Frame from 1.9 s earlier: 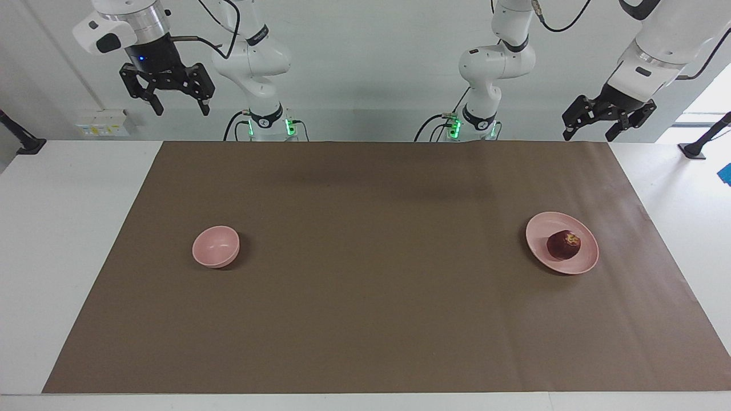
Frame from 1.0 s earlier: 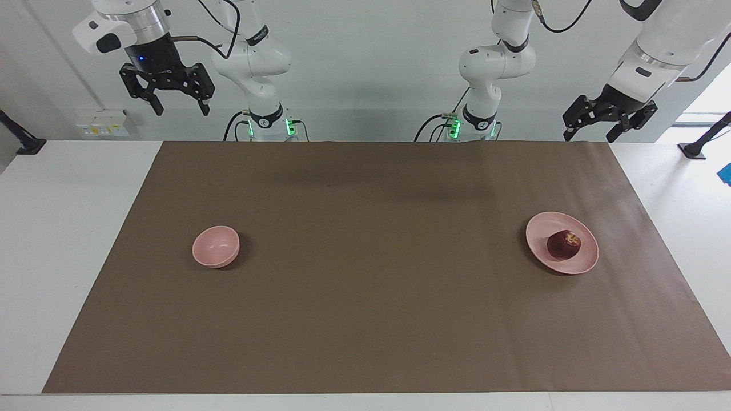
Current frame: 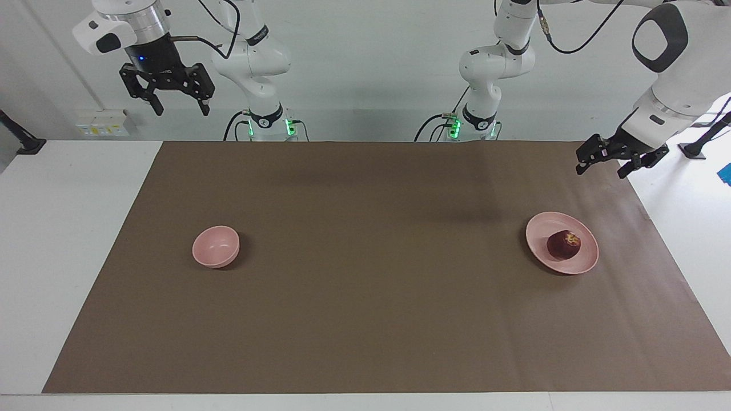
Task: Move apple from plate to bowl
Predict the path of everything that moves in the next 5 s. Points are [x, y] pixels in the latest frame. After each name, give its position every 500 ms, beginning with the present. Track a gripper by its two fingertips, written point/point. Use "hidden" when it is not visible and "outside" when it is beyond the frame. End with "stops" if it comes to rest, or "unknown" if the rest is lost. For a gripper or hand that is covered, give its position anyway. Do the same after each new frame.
dark red apple: [563, 244] [563, 244] [563, 244] [563, 244] [565, 245] [572, 242] [582, 225] [558, 203] [525, 196] [506, 190] [446, 163]
robot's left gripper: [580, 170]/[619, 173] [578, 201]/[614, 205] [559, 228]/[593, 231] [555, 246]/[588, 251] [552, 252]/[581, 256] [558, 250]/[585, 253] [569, 233]/[597, 235] [551, 211]/[577, 206] [517, 211]/[536, 200] [499, 204]/[515, 195] [439, 178]/[454, 168]
robot's right gripper: [162, 113]/[204, 113] [162, 113]/[204, 113] [162, 113]/[204, 113] [162, 113]/[204, 113] [162, 113]/[204, 113] [161, 113]/[204, 113] [163, 113]/[205, 113] [197, 130]/[235, 124] [249, 159]/[279, 154] [298, 164]/[319, 162] [343, 171]/[362, 159]

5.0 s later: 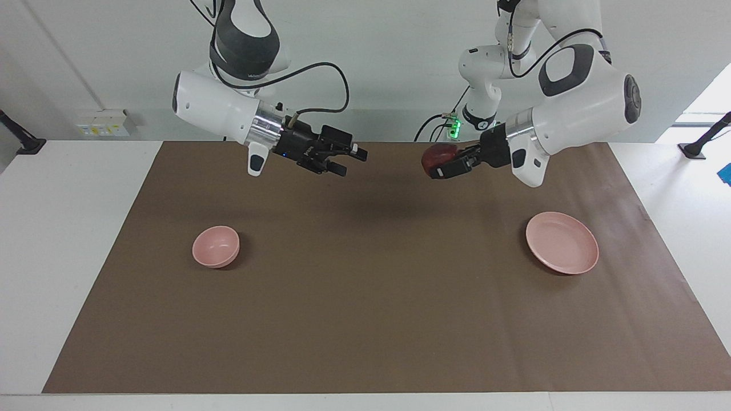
dark red apple: [440, 160] [402, 148] [375, 145] [350, 146] [344, 143] [357, 146] [341, 143] [339, 143] [337, 140] [307, 157] [276, 175]
robot's left gripper: [433, 175]/[447, 164] [387, 156]/[400, 143] [371, 161]/[381, 145] [338, 163]/[347, 146] [334, 158]/[344, 142] [348, 163]/[357, 146] [330, 159]/[339, 143] [329, 159]/[339, 143] [328, 156]/[341, 137] [348, 171]/[361, 153] [382, 194]/[399, 178]
robot's right gripper: [345, 172]/[364, 158] [350, 163]/[363, 141] [319, 150]/[324, 125] [339, 158]/[345, 134] [337, 160]/[343, 134] [332, 166]/[338, 139] [341, 167]/[349, 141] [344, 165]/[351, 146] [343, 159]/[348, 143] [328, 166]/[333, 151] [273, 195]/[287, 185]

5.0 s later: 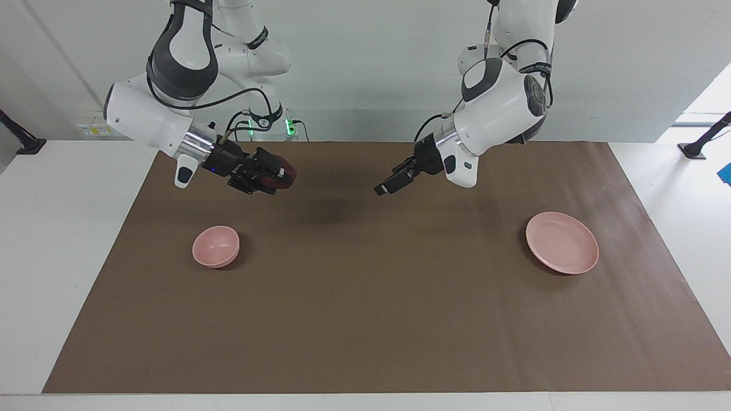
dark red apple: [278, 174] [246, 194] [216, 215] [219, 232] [222, 249] stops
robot's left gripper: [379, 192]/[395, 175] [434, 218]/[456, 205] [502, 233]/[532, 227] [541, 225]/[578, 224] [554, 180]/[593, 177] [551, 164]/[591, 160] [551, 164]/[590, 160] [549, 160]/[589, 157] [553, 156]/[592, 154] [553, 153]/[592, 151] [554, 149]/[592, 148]
robot's right gripper: [276, 193]/[290, 183] [231, 214]/[253, 207] [198, 244]/[224, 235] [204, 260]/[229, 251] [212, 264]/[236, 254] [204, 263]/[228, 254] [207, 261]/[229, 252] [199, 262]/[232, 250] [189, 245]/[227, 236] [176, 188]/[218, 184] [158, 134]/[201, 134]

